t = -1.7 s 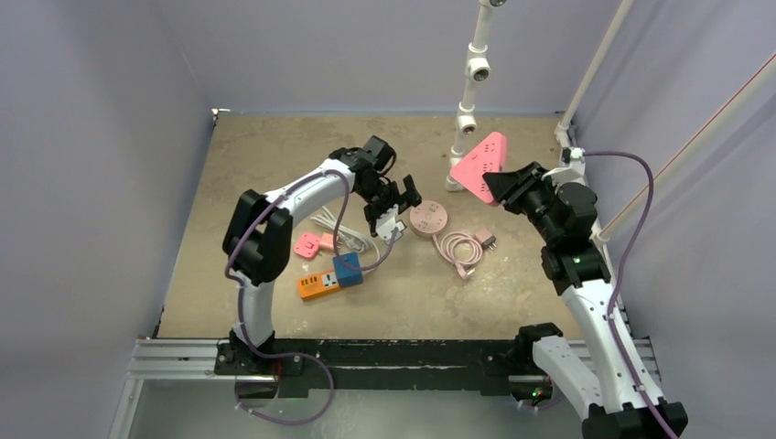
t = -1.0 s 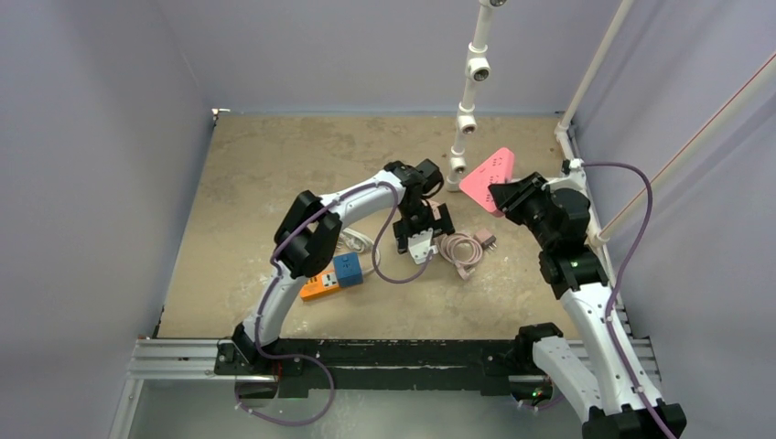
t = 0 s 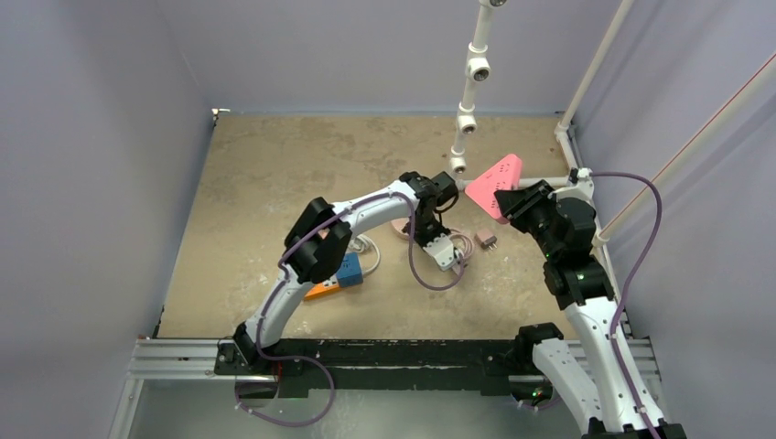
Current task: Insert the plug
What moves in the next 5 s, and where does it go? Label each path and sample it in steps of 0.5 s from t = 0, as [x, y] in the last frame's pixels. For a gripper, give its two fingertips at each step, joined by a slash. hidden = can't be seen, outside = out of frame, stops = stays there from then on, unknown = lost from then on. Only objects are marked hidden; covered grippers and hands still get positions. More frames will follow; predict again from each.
pink triangular power strip: [496, 187] [487, 190] [475, 199] [450, 218] [417, 220] [402, 217] [396, 220] [393, 220] [387, 208] [379, 194] [369, 195]
round pink power socket: [410, 223] [383, 220] [363, 219] stops
coiled pink cable with plug: [456, 249] [425, 208] [401, 179] [396, 186] stops
robot's left gripper: [423, 243]/[421, 244] [389, 217]/[390, 219] [390, 210]/[404, 221] [372, 181]/[396, 196] [337, 165]/[358, 179] [333, 192]/[345, 215] [334, 196]/[342, 224] [339, 192]/[345, 221] [349, 155]/[362, 178] [365, 161]/[373, 169] [378, 168]/[380, 173]
robot's right gripper: [500, 191]/[507, 196] [495, 188]/[502, 192] [481, 206]/[487, 209] [458, 225]/[463, 227] [426, 222]/[430, 224] [412, 220]/[415, 222] [405, 224]/[406, 228] [404, 222]/[405, 227] [403, 207]/[403, 211] [390, 199]/[392, 200] [378, 201]/[380, 200]

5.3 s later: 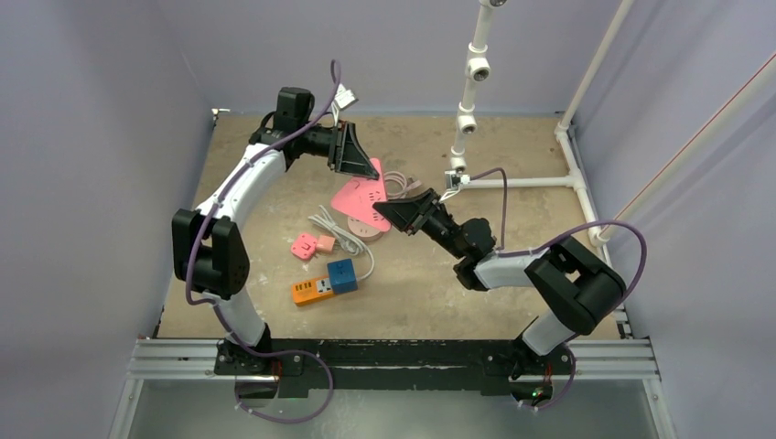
pink triangular power strip: [363, 196] [366, 204] [375, 218] [383, 219] [391, 214] [395, 215] [397, 217] [394, 217] [393, 218] [392, 217] [389, 211]
robot's left gripper: [380, 172]/[379, 173] [380, 175]/[379, 176] [374, 170]/[379, 182] [342, 184]/[350, 212] [339, 197]/[342, 227] [342, 197]/[344, 227] [345, 194]/[349, 224] [348, 195]/[353, 223] [355, 195]/[360, 223] [367, 188]/[375, 215] [368, 190]/[374, 212]
robot's right gripper: [375, 203]/[376, 201] [364, 192]/[369, 183] [370, 207]/[372, 204] [399, 206]/[400, 210] [399, 202]/[400, 208] [404, 204]/[405, 209] [404, 206]/[406, 211] [401, 208]/[403, 212] [400, 208]/[402, 212] [399, 207]/[401, 211] [395, 202]/[397, 207]

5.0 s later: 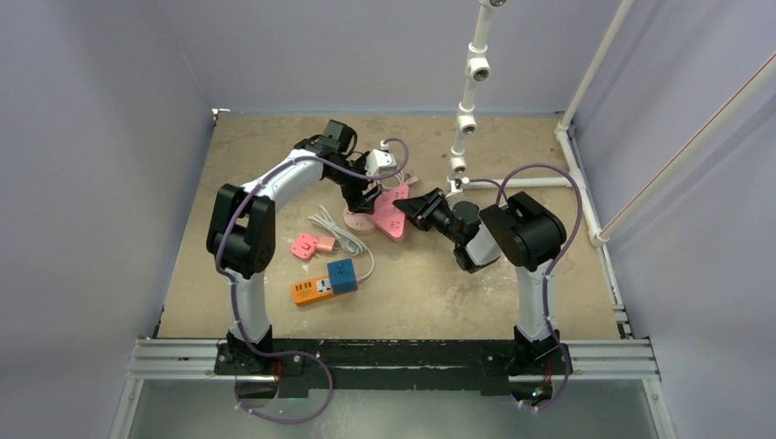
round pink power socket: [360, 216] [360, 216] [358, 214] [356, 212] [355, 211] [355, 211] [355, 211] [355, 211] [354, 210] [354, 210] [354, 195]
coiled pink cable with plug: [390, 183] [390, 183] [389, 183] [387, 182] [387, 179] [387, 177] [387, 177] [387, 177] [387, 177] [387, 177] [388, 168]
robot's left gripper: [368, 191]/[374, 212] [369, 196]/[372, 211] [370, 200]/[373, 215] [369, 204]/[371, 219] [366, 199]/[374, 222] [353, 144]/[369, 169] [364, 163]/[382, 187] [362, 176]/[373, 189] [369, 188]/[375, 196] [366, 198]/[371, 204] [345, 199]/[350, 202]
robot's right gripper: [395, 202]/[397, 206] [395, 202]/[397, 206] [396, 200]/[403, 209] [398, 203]/[408, 212] stops

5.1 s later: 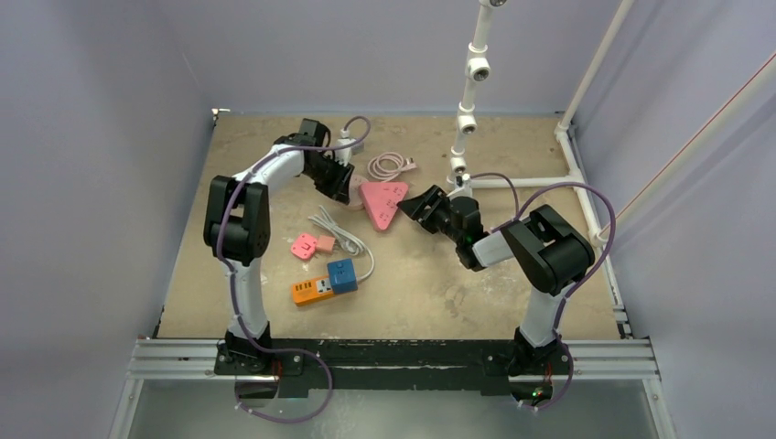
robot's left gripper: [344, 199]/[349, 203] [344, 199]/[353, 206] [347, 170]/[369, 182] [350, 170]/[372, 180] [350, 181]/[370, 192] [348, 179]/[368, 190] [348, 187]/[360, 193] [348, 187]/[360, 193] [348, 188]/[359, 194] [342, 181]/[360, 192] [338, 160]/[357, 175]
robot's right gripper: [399, 203]/[411, 211] [392, 198]/[403, 205] [392, 200]/[403, 208] [394, 203]/[404, 211] [393, 204]/[404, 212] [393, 205]/[404, 213] [391, 200]/[401, 209] [380, 199]/[390, 207] [382, 199]/[387, 204] [380, 201]/[383, 204] [379, 203]/[382, 206]

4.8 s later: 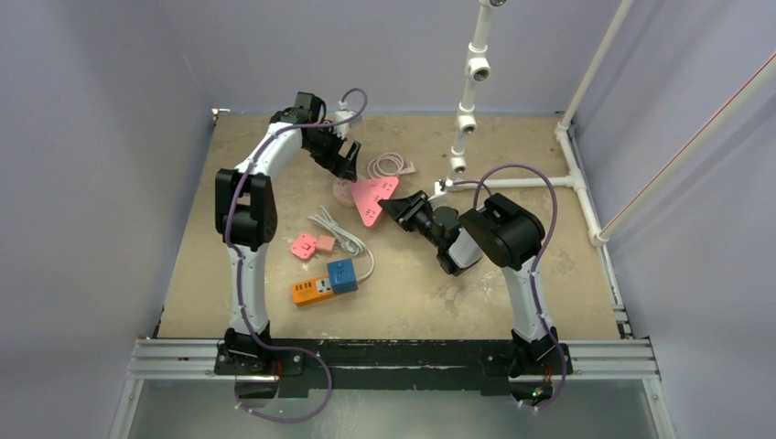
pink triangular power strip: [373, 198] [374, 200] [381, 205] [385, 206] [385, 204] [386, 203] [390, 203] [392, 203] [393, 203] [394, 206] [393, 215]
round pink power socket: [349, 190] [348, 196] [352, 203] [355, 206] [356, 207] [357, 207] [359, 206] [362, 204] [363, 203] [363, 205] [361, 217]
coiled pink cable with plug: [388, 167] [387, 170] [387, 172] [387, 173] [387, 173] [387, 173] [390, 173] [392, 174] [394, 175] [396, 177] [393, 185]
robot's left gripper: [337, 165]/[356, 179] [342, 175]/[359, 188] [351, 189]/[362, 199] [351, 194]/[358, 201] [346, 175]/[357, 186] [358, 188]/[368, 201] [366, 193]/[369, 197] [368, 191]/[370, 195] [370, 192]/[371, 194] [370, 190]/[374, 201] [356, 188]/[368, 204]
robot's right gripper: [380, 202]/[383, 205] [382, 204]/[385, 208] [392, 209]/[394, 213] [396, 210]/[398, 213] [396, 205]/[399, 208] [396, 203]/[399, 207] [399, 204]/[402, 208] [401, 205]/[403, 210] [401, 206]/[403, 210] [402, 208]/[404, 212] [403, 217]/[404, 222]

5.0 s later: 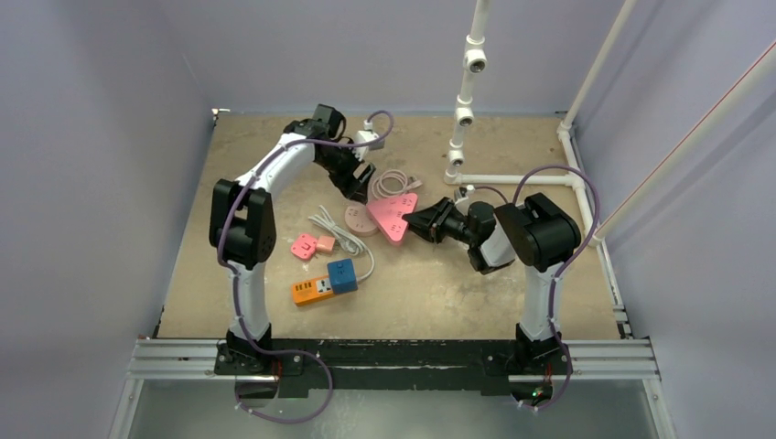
robot's left gripper: [355, 185]/[367, 201] [347, 200]/[353, 207] [348, 211]/[350, 214] [352, 213]/[352, 214] [351, 213]/[352, 213] [351, 213]/[352, 213] [351, 213]/[352, 213] [351, 213]/[352, 213] [352, 213]/[352, 214] [351, 212]/[352, 212] [348, 206]/[349, 207]

